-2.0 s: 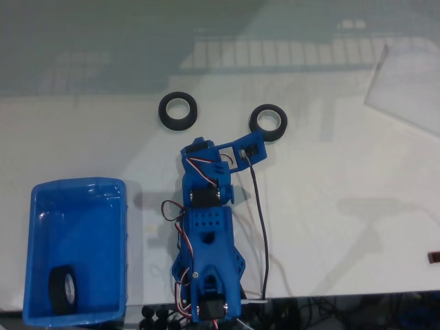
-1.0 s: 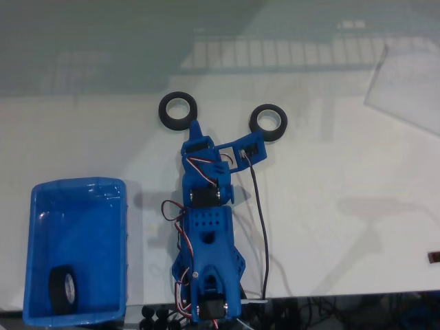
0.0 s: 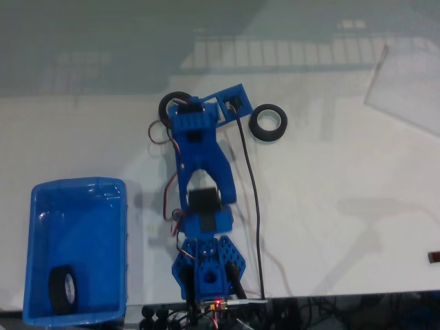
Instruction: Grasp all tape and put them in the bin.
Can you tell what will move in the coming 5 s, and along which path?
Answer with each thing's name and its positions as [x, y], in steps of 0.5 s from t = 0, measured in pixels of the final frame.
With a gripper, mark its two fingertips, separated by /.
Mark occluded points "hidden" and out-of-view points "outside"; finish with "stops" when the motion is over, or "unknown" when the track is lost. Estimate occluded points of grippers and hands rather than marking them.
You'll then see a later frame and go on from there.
black tape roll: [178, 111] [178, 111] [176, 110] [166, 102] [103, 150] [76, 219] [71, 236] [69, 241] [67, 244] stops
gripper: [192, 129]/[185, 109] [189, 127]/[182, 109] [188, 128]/[186, 125] [180, 115]/[178, 111] [114, 156]/[110, 153] [97, 236]/[93, 235] [88, 235]/[68, 229] [120, 159]/[106, 139] [242, 122]/[257, 94] [256, 136]/[273, 113] [255, 141]/[268, 123]

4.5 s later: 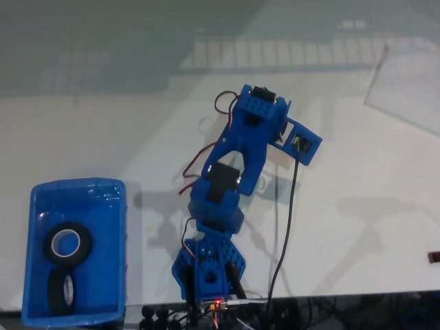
black tape roll: [268, 122] hidden [267, 133] hidden [162, 108] [101, 166] [66, 219] stops
gripper: [256, 137]/[272, 114] [255, 141]/[267, 124] [260, 142]/[262, 139] [264, 125]/[267, 122] [196, 114]/[196, 110] [99, 175]/[96, 171] [89, 226]/[84, 225] [86, 227]/[64, 220] [95, 181]/[72, 164] [189, 88]/[185, 64] [204, 119]/[203, 109]

